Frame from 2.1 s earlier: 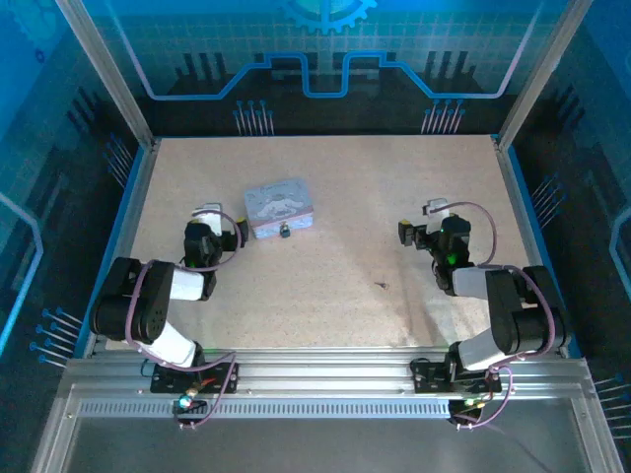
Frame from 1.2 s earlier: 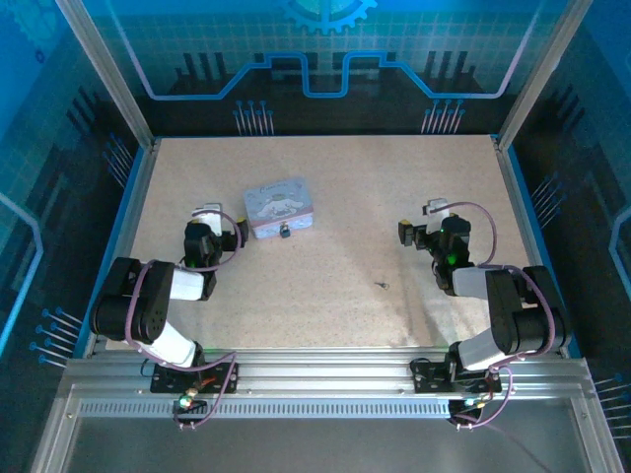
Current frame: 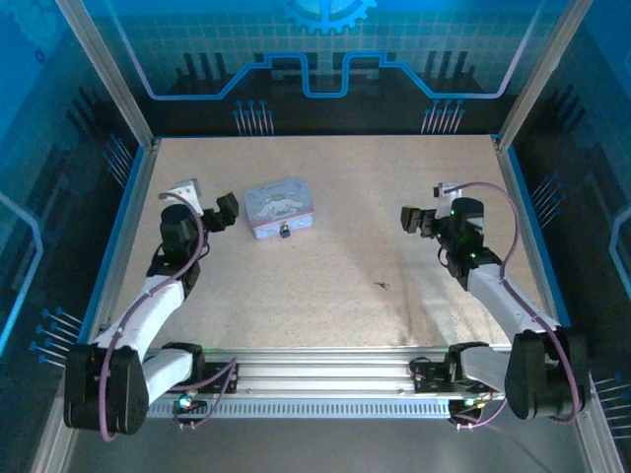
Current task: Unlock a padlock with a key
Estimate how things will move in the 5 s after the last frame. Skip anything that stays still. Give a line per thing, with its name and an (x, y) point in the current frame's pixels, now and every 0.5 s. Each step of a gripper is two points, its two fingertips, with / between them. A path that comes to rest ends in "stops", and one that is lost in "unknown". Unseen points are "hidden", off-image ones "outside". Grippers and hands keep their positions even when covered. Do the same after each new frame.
light blue tin box: (279, 208) (279, 208) (279, 208) (279, 208) (279, 209) (283, 218) (292, 232) (300, 238) (307, 243) stops
small teal padlock: (285, 231) (285, 231) (285, 231) (285, 231) (284, 232) (284, 242) (289, 257) (295, 263) (301, 268) stops
robot's left gripper: (188, 200)/(222, 192) (210, 226)/(237, 210) (225, 218)/(250, 201) (237, 210)/(260, 193) (244, 208)/(264, 193) (248, 210)/(269, 196) (264, 225)/(286, 215) (273, 232)/(298, 222) (258, 222)/(287, 213) (258, 244)/(285, 234) (257, 246)/(284, 236)
robot's right gripper: (413, 206)/(448, 208) (378, 226)/(408, 229) (331, 210)/(360, 212) (303, 199)/(329, 204) (288, 202)/(312, 206) (290, 220)/(314, 223) (304, 245)/(330, 245) (314, 255)/(342, 252) (344, 254)/(377, 249) (382, 277)/(406, 277) (384, 286)/(399, 286)

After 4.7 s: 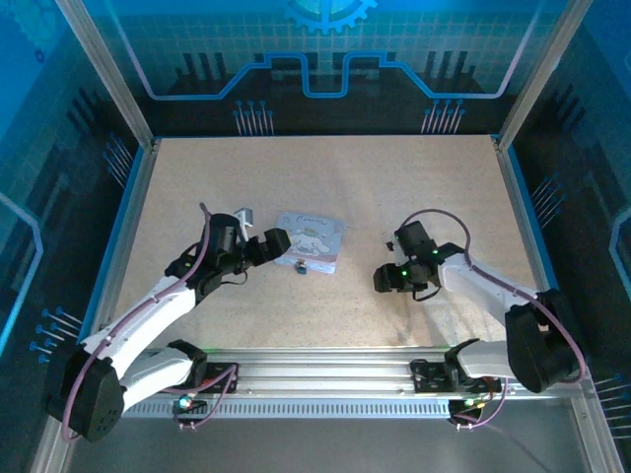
small metal key: hidden hidden hidden hidden (365, 276) (342, 255) (331, 257) (327, 256) (327, 256) (329, 255) hidden
robot's left gripper: (257, 246)/(284, 236) (257, 246)/(284, 236) (257, 247)/(284, 236) (257, 247)/(284, 236) (266, 246)/(290, 235) (296, 248)/(317, 241) (313, 244)/(330, 238) (319, 243)/(326, 240) (323, 241)/(323, 241) stops
robot's right gripper: (383, 283)/(402, 283) (384, 284)/(396, 285) (386, 285)/(393, 286) (386, 283)/(386, 283) (372, 279)/(372, 280) (350, 255)/(350, 256) (338, 256)/(338, 256) (332, 254)/(332, 254) (331, 254)/(332, 254) (334, 251)/(340, 251) (335, 252)/(340, 250)

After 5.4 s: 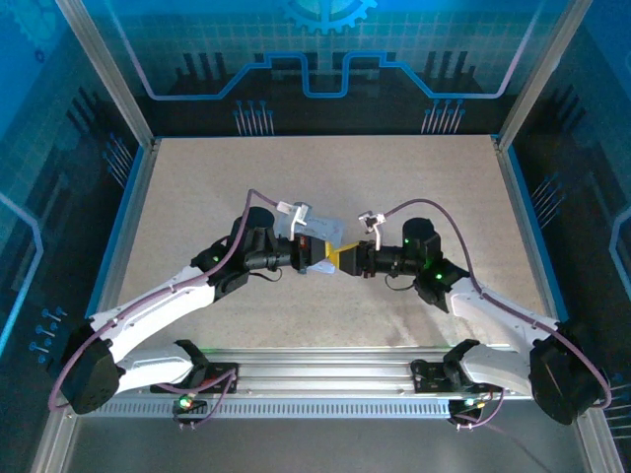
small metal key: hidden hidden hidden hidden (328, 257) (319, 247) (313, 244) stops
robot's left gripper: (328, 242)/(329, 242) (329, 241)/(329, 241) (329, 241)/(329, 241) (326, 239)/(331, 240) (292, 243)/(315, 246) (275, 271)/(301, 272) (272, 270)/(301, 271) (279, 265)/(303, 265) (285, 264)/(304, 265) (290, 267)/(306, 269) (294, 265)/(307, 266)
robot's right gripper: (332, 252)/(336, 250) (328, 253)/(331, 252) (331, 253)/(332, 252) (333, 253)/(333, 253) (336, 258)/(336, 258) (322, 244)/(322, 244) (319, 242)/(319, 242) stops

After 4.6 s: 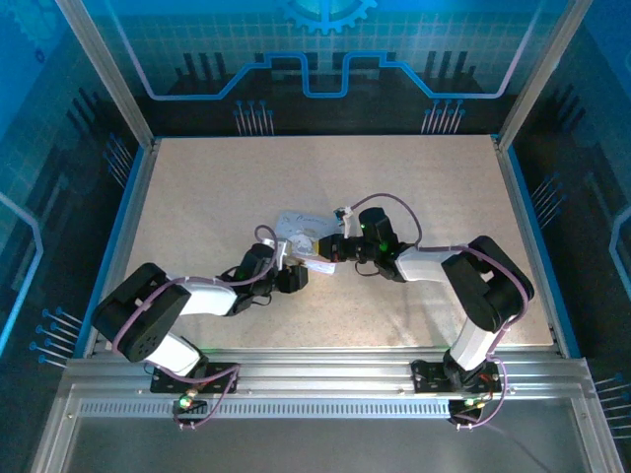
small metal key: (312, 245) (311, 246) (310, 246) (309, 246) (309, 247) (313, 250) (326, 266) (328, 279) stops
robot's left gripper: (290, 266)/(305, 268) (294, 265)/(307, 266) (302, 267)/(314, 269) (302, 266)/(312, 267) (303, 265)/(311, 265) (305, 265)/(312, 264) (307, 267)/(313, 266) stops
robot's right gripper: (317, 244)/(317, 244) (316, 244)/(317, 244) (316, 245)/(316, 245) (315, 245)/(316, 245) (315, 245)/(315, 245) (319, 249)/(319, 249) (333, 266)/(333, 266) (336, 286)/(336, 286) (334, 281)/(334, 281) stops

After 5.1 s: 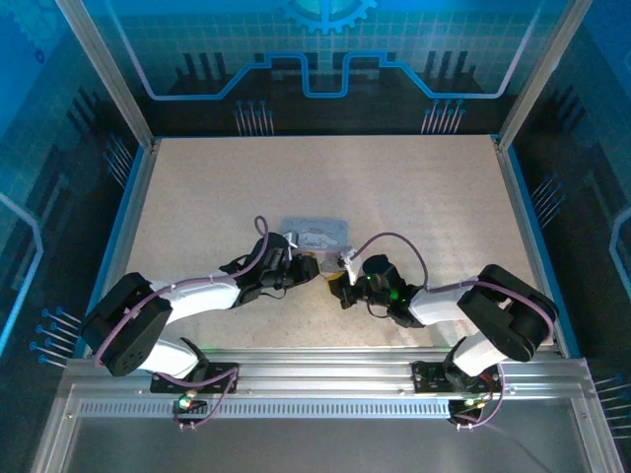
small metal key: (324, 278) (323, 276) (325, 278) (325, 277) (324, 275) (323, 273) (323, 271) (322, 268) (321, 265) (320, 263) (320, 269)
robot's right gripper: (330, 277)/(331, 277) (329, 275)/(329, 275) (332, 278)/(332, 278) (331, 276)/(332, 276) (330, 275)/(330, 275) (329, 272)/(329, 272) (328, 267)/(328, 267) (327, 265)/(327, 265) (325, 263)/(326, 263) (323, 260)/(323, 260) (324, 267)/(324, 267)

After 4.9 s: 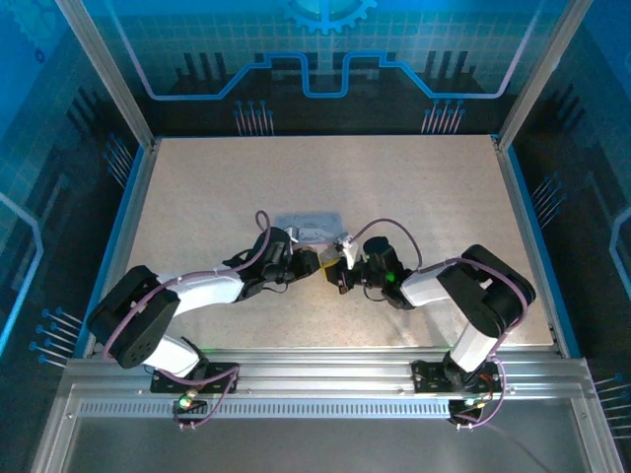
small metal key: (320, 267) (320, 277) (316, 281) (313, 281) stops
robot's left gripper: (313, 261)/(319, 259) (314, 269)/(322, 266) (304, 272)/(319, 265) (287, 278)/(303, 270) (295, 276)/(305, 267) (301, 270)/(307, 263) (304, 267)/(307, 262) (305, 265)/(307, 263) (304, 267)/(305, 266) (302, 269)/(303, 268) (297, 270)/(297, 269)
robot's right gripper: (324, 265)/(324, 265) (323, 275)/(323, 275) (318, 278)/(318, 278) (315, 279)/(315, 279) (313, 280)/(313, 280) (313, 279)/(313, 279) (313, 277)/(313, 277) (311, 276)/(314, 277) (312, 273)/(322, 274) (321, 270)/(348, 257) (321, 284)/(342, 251)

